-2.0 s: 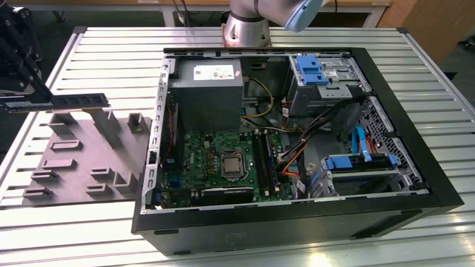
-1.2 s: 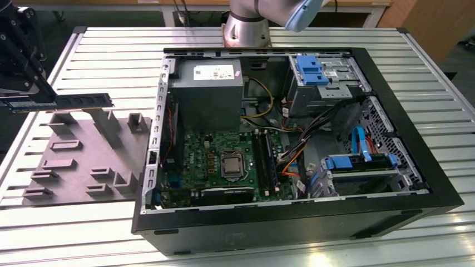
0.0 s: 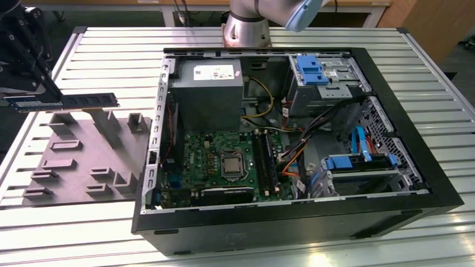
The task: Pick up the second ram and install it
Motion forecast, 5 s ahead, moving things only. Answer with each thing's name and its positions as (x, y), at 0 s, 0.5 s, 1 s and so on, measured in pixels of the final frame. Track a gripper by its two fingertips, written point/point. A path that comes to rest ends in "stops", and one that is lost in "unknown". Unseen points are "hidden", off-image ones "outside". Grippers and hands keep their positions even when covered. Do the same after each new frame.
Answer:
blue RAM stick: (63, 102) (65, 102) (68, 102) (70, 102) (73, 102) (76, 102) (79, 102) (82, 102) (85, 102) (89, 102) (93, 102)
gripper: (53, 105)/(52, 106) (55, 105)/(55, 106) (58, 105)/(58, 106) (61, 105)/(60, 106) (64, 105)/(63, 106) (67, 105)/(66, 106) (70, 104)/(69, 106) (73, 104)/(73, 106) (77, 104)/(76, 105) (80, 104)/(80, 105) (83, 104)/(83, 105)

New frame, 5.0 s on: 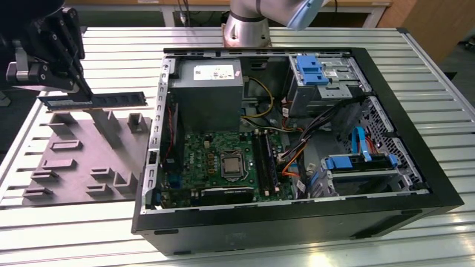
blue RAM stick: (93, 102) (96, 102) (100, 101) (103, 101) (106, 101) (110, 101) (114, 101) (118, 100) (122, 100) (125, 100) (129, 100)
gripper: (83, 104)/(83, 105) (87, 104)/(87, 105) (91, 104)/(90, 105) (94, 103)/(94, 105) (98, 103)/(97, 105) (101, 103)/(101, 104) (104, 103)/(104, 104) (108, 103)/(108, 104) (112, 103)/(112, 104) (116, 103)/(116, 104) (120, 102)/(120, 104)

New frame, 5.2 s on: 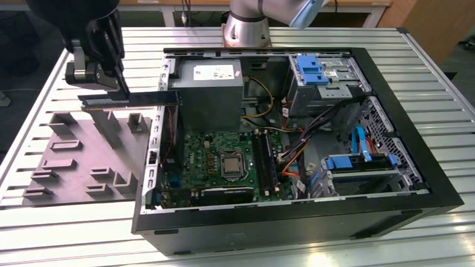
blue RAM stick: (131, 100) (134, 100) (138, 100) (142, 100) (146, 99) (151, 99) (154, 99) (158, 99) (162, 99) (166, 99) (170, 99)
gripper: (121, 102)/(121, 104) (125, 102)/(125, 103) (129, 102)/(129, 103) (133, 102)/(133, 103) (138, 102)/(137, 103) (142, 101)/(142, 103) (146, 101)/(146, 103) (150, 101)/(150, 102) (154, 101)/(154, 102) (158, 101)/(158, 102) (162, 101)/(162, 102)

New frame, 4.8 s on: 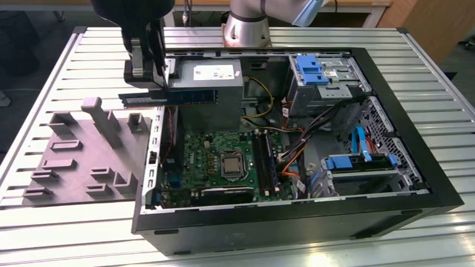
blue RAM stick: (168, 99) (172, 98) (175, 98) (179, 98) (182, 98) (186, 98) (189, 98) (192, 98) (195, 98) (198, 97) (201, 97)
gripper: (160, 101)/(160, 102) (164, 101)/(164, 102) (168, 100)/(168, 102) (171, 100)/(171, 101) (175, 100)/(175, 101) (178, 100)/(178, 101) (181, 100)/(181, 101) (184, 100)/(184, 101) (188, 100)/(188, 101) (191, 99)/(191, 101) (194, 99)/(194, 100)

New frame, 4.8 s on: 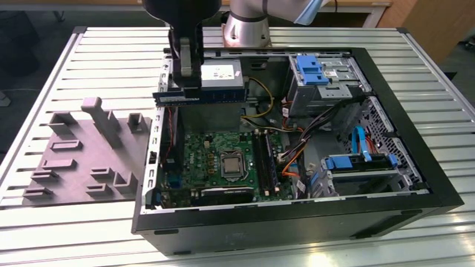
blue RAM stick: (200, 97) (203, 97) (206, 97) (209, 97) (212, 97) (215, 97) (218, 97) (220, 97) (223, 97) (226, 97) (229, 97)
gripper: (193, 99)/(193, 101) (196, 99)/(196, 100) (199, 99)/(199, 100) (201, 99)/(201, 100) (204, 99)/(204, 100) (207, 99)/(207, 100) (210, 99)/(210, 100) (213, 99)/(213, 100) (216, 98)/(216, 100) (219, 98)/(219, 99) (222, 98)/(222, 99)

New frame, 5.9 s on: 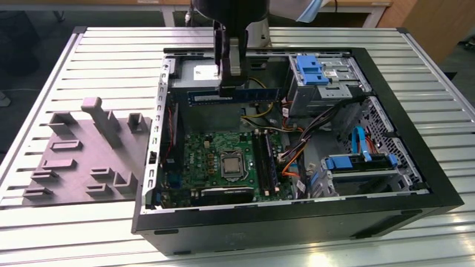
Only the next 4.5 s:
gripper: (227, 98)/(227, 99) (229, 99)/(229, 100) (231, 100)/(231, 102) (232, 102)/(232, 103) (232, 103)/(232, 104) (232, 103)/(232, 104) stops

